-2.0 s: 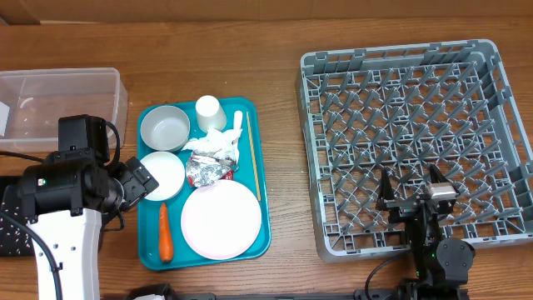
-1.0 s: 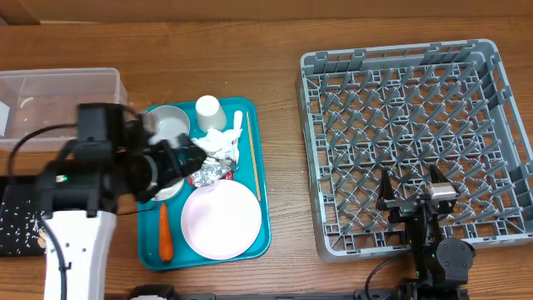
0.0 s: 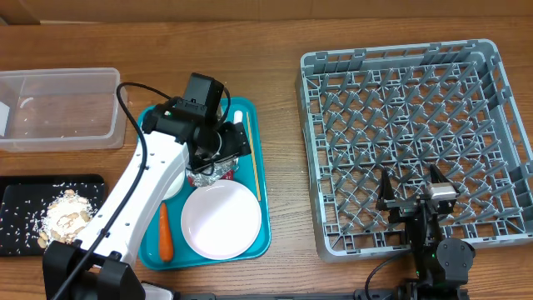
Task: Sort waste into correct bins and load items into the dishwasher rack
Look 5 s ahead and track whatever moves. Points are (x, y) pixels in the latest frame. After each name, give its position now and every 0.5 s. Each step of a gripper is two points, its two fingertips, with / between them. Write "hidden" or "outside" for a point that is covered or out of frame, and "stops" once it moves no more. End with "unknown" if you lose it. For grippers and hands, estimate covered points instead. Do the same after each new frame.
robot's left gripper: (213, 160)/(246, 147) (196, 149)/(238, 151) (195, 149)/(234, 162) (200, 149)/(234, 167) (200, 153)/(230, 170) (201, 147)/(230, 167) (196, 150)/(222, 167) (197, 150)/(223, 166) (203, 156)/(222, 168) (210, 160)/(215, 164) (212, 164)/(212, 164)

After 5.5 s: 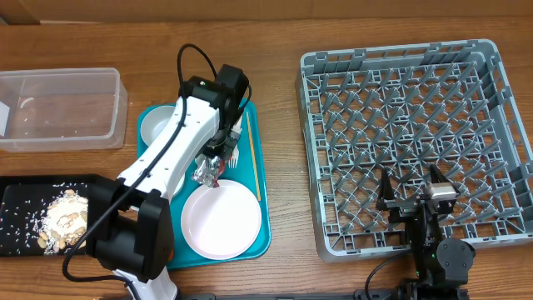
crumpled foil wrapper: (209, 168) (202, 141) (131, 114) (92, 114) (80, 118) (85, 118) stops
robot's left gripper: (208, 151)/(209, 151) (202, 125)/(202, 125) (109, 100)/(109, 99) (40, 106)/(43, 102) (20, 119)/(49, 82) (91, 89)/(116, 64) (202, 117)/(238, 111) (217, 144)/(248, 141) (217, 149)/(247, 147) (216, 157)/(246, 155) (216, 161)/(245, 159)

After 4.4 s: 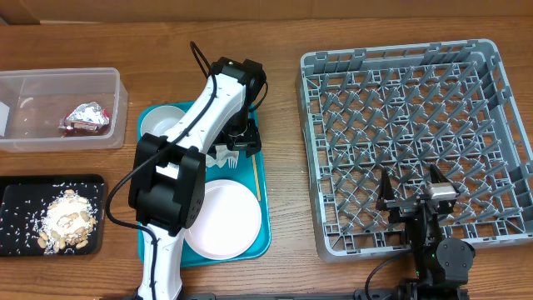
crumpled white napkin: (213, 148) (213, 148) (215, 150) (215, 152) (216, 155) (172, 133) (120, 102) (40, 136) (67, 153) (82, 163) (82, 163)
robot's left gripper: (216, 157)/(246, 155) (216, 159)/(245, 157) (217, 161)/(238, 159) (224, 164)/(225, 164) (222, 152)/(222, 152) (177, 123)/(177, 123) (110, 103)/(110, 103) (38, 118)/(48, 105) (52, 131)/(80, 98) (58, 163)/(92, 130) (59, 168)/(96, 142)

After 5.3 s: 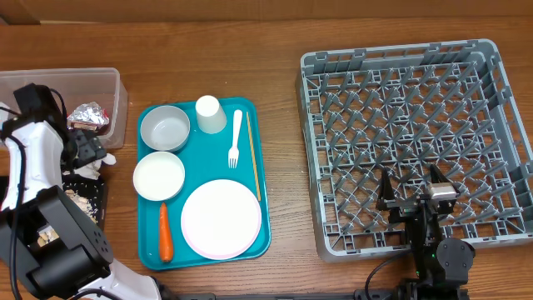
crumpled white napkin: (82, 163) (82, 163) (82, 163) (87, 163) (92, 164) (89, 159) (73, 125) (75, 103) (85, 127) stops
robot's left gripper: (54, 177)/(95, 158) (66, 166)/(104, 156) (71, 173)/(110, 164) (78, 172)/(94, 168) (85, 176)/(86, 176) (74, 166)/(75, 166) (49, 131)/(49, 131) (46, 117)/(67, 107) (44, 122)/(73, 108) (39, 163)/(82, 135) (58, 208)/(71, 188)

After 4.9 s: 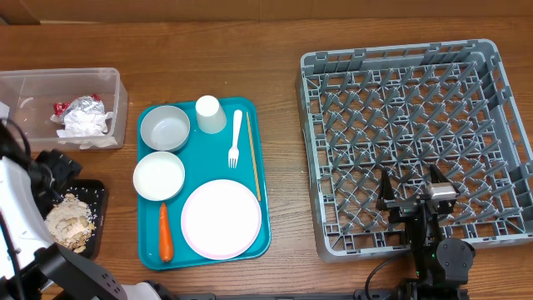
black tray with food scraps: (50, 218) (50, 218) (50, 218) (50, 218) (50, 216) (51, 214) (52, 211) (54, 207) stops
robot's left gripper: (53, 206)/(75, 176) (63, 201)/(63, 201) (77, 206)/(77, 206) (73, 191)/(73, 191) (74, 184)/(74, 184) (72, 181)/(72, 181) (100, 172)/(100, 171) (104, 180)/(105, 180) (108, 181)/(108, 181) (98, 177)/(100, 172) (91, 187)/(100, 165)

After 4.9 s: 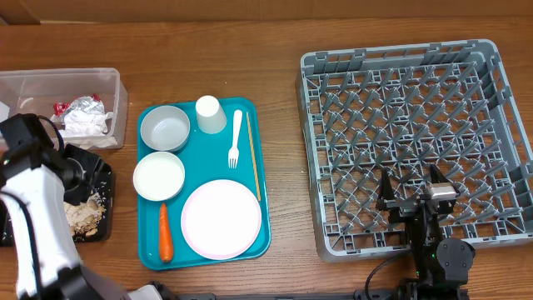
robot's left gripper: (91, 185)/(100, 167) (108, 179)/(132, 146) (158, 187)/(189, 176) (182, 189)/(224, 185) (220, 191)/(265, 197) (216, 196)/(260, 204) (173, 197)/(218, 189) (157, 194)/(202, 182) (158, 183)/(201, 173) (150, 187)/(192, 177) (141, 191)/(185, 175)

